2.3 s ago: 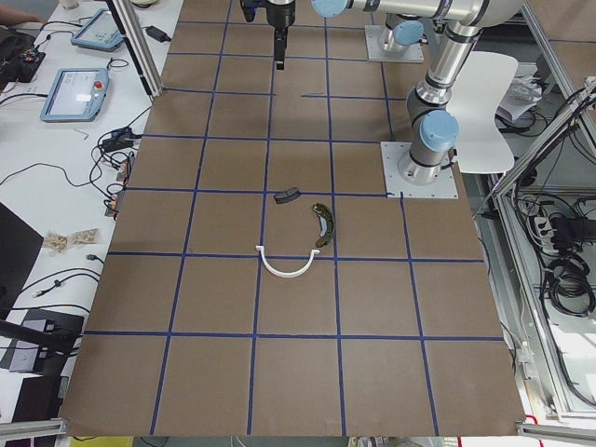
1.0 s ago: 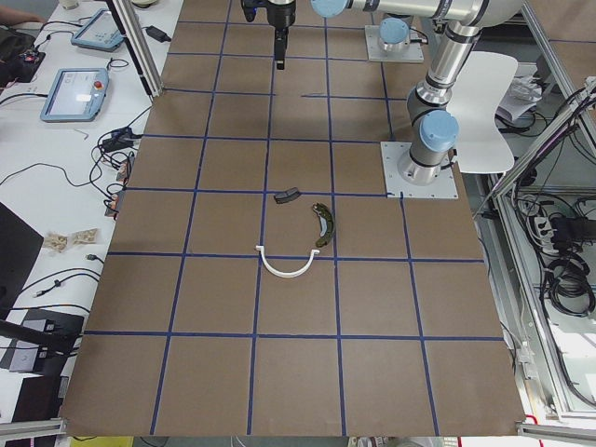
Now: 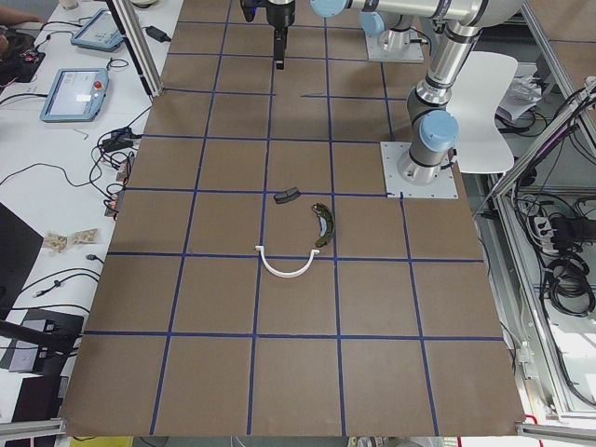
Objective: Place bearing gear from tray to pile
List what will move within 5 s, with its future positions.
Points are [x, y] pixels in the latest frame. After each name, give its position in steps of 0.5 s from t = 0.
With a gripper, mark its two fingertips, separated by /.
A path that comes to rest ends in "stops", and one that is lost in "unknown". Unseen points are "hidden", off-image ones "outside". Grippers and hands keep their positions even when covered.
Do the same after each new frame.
robot's right gripper: outside outside outside outside outside outside outside outside outside [278, 39]/[280, 36] [273, 73]/[276, 71]

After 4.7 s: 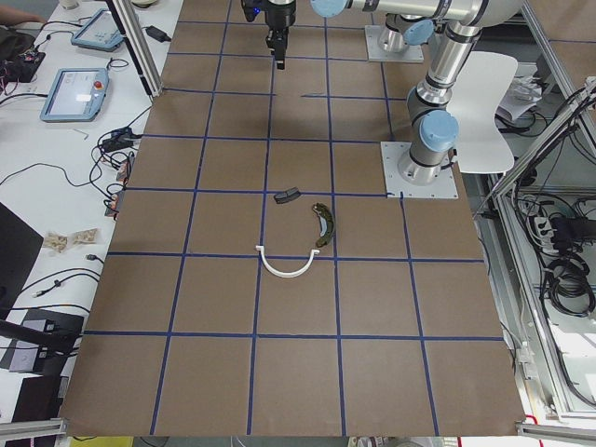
small black bearing gear: [273, 53] [268, 69] [263, 85] [261, 92] [261, 92] [261, 92] [260, 92] [259, 92] [258, 92] [256, 111] [255, 135]
robot's left gripper: [281, 70]/[283, 51] [281, 70]/[284, 51] [282, 70]/[284, 51] [279, 72]/[281, 52] [262, 75]/[262, 57] [259, 85]/[251, 69] [264, 91]/[250, 80] [264, 96]/[252, 86] [259, 94]/[257, 92] [254, 93]/[252, 91] [250, 121]/[249, 118]
robot's right gripper: [275, 54]/[277, 51] [272, 78]/[275, 75] [267, 71]/[275, 62] [271, 8]/outside outside outside outside outside outside stops

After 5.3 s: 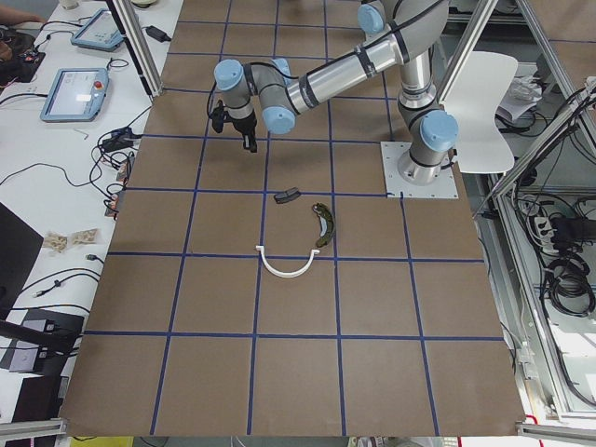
small black bearing gear: [253, 151] [263, 181] [274, 210] [276, 216] stops
robot's left gripper: [255, 153]/[255, 150] [263, 198]/[264, 195] [276, 218]/[277, 214] [271, 220]/[274, 206] [257, 204]/[262, 183] [253, 173]/[258, 152] [255, 142]/[259, 122] [257, 133]/[259, 113] [261, 112]/[261, 94] [266, 100]/[262, 85] [265, 103]/[260, 89]
robot's right gripper: outside outside outside outside [295, 0]/outside [283, 41]/[285, 38] [269, 84]/[273, 81] [263, 87]/[271, 80] [263, 26]/[272, 15] outside outside

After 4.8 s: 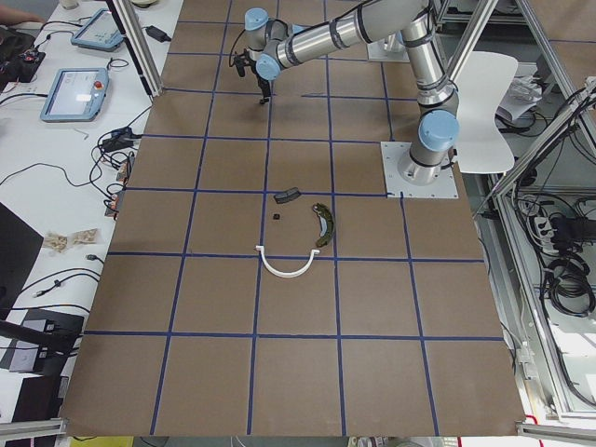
small black bearing gear: [262, 102] [262, 103] [262, 104] [260, 104] [258, 110] [254, 147] [253, 184] [261, 220] hidden hidden hidden
robot's left gripper: [267, 102]/[261, 87] [261, 104]/[256, 90] [262, 106]/[257, 93] [262, 105]/[260, 100] [258, 106]/[257, 102] [247, 131]/[247, 127] [254, 191]/[256, 185] [268, 223]/[269, 217] [270, 219]/[271, 212] [271, 220]/[273, 208] [266, 218]/[271, 195]

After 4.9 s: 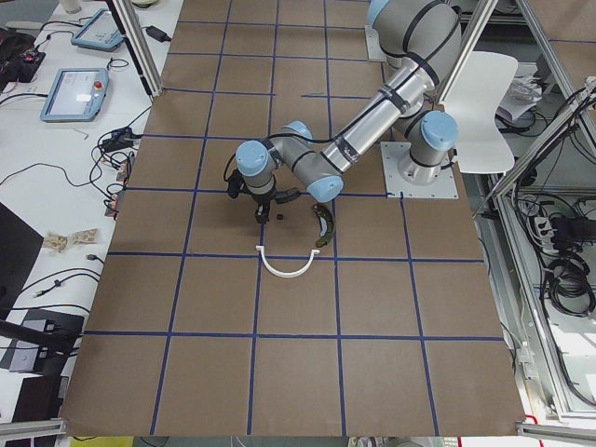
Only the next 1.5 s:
robot's left gripper: [267, 220]/[273, 198] [255, 187]/[262, 164] [252, 125]/[257, 104] [269, 77]/[270, 57]

